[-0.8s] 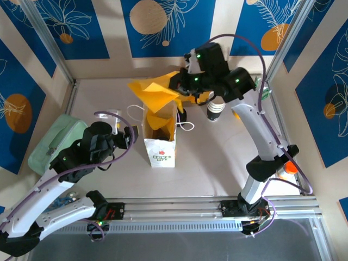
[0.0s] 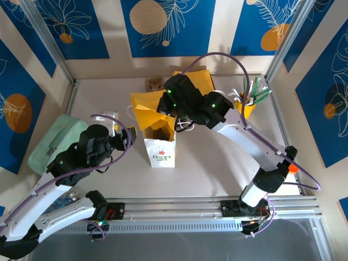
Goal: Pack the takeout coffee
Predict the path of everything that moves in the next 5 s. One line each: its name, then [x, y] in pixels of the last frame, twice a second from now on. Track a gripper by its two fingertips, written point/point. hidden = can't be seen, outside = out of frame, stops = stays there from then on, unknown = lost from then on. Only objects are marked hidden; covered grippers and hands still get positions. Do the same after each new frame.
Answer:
yellow napkin: [151, 110] [151, 116] [153, 121] [159, 124] stops
robot's left gripper: [117, 126]/[132, 127] [117, 126]/[133, 127] [117, 126]/[133, 127] [117, 126]/[133, 127] [117, 127]/[133, 128] [118, 127]/[133, 128] [118, 127]/[133, 128] [116, 127]/[132, 128] [103, 118]/[125, 118] [83, 116]/[106, 112] [91, 118]/[112, 116]
robot's right gripper: [163, 104]/[163, 104] [159, 116]/[159, 116] [161, 122]/[161, 122] [164, 129]/[164, 129] [161, 127]/[165, 126] [154, 124]/[158, 124] [156, 131]/[160, 130] [149, 116]/[158, 115] [165, 99]/[178, 96] [214, 106]/[232, 108] [230, 114]/[250, 119]

